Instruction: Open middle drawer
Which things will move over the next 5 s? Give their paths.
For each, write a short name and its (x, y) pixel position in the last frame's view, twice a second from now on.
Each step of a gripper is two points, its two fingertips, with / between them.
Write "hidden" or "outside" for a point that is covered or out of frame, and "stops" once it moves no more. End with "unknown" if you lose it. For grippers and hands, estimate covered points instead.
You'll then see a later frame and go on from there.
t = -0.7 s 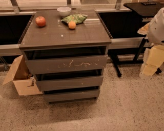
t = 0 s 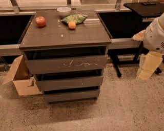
robot gripper: (133, 38)/(140, 80) (123, 47)/(132, 86) (114, 56)/(124, 92) (106, 63)/(116, 97) (100, 70)/(112, 100) (95, 76)/(107, 102) (92, 77)/(103, 100) (90, 75)/(101, 98) (89, 74)/(99, 95) (88, 74)/(96, 96) (86, 73)/(92, 94)

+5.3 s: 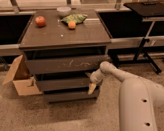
gray wooden drawer: (69, 81) (69, 82) (69, 84) (69, 85) (69, 86) (69, 86) (69, 86) (69, 86) (69, 86) (69, 87) (69, 90)
robot gripper: (85, 73)/(89, 94) (84, 76)/(86, 90) (82, 80)/(84, 87) (81, 82)/(82, 85) (81, 84)/(81, 87) (80, 83)/(81, 88) (79, 78)/(84, 93) (80, 76)/(86, 98) (79, 81)/(86, 103) (78, 84)/(83, 102) (78, 91)/(81, 102)

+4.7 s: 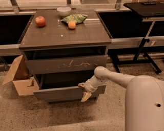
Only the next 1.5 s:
gray wooden drawer: (69, 87) (69, 92) (69, 93) (69, 94)
robot gripper: (78, 85)/(82, 101) (78, 94)/(80, 102) (79, 97)/(80, 102) (79, 98)/(80, 103)

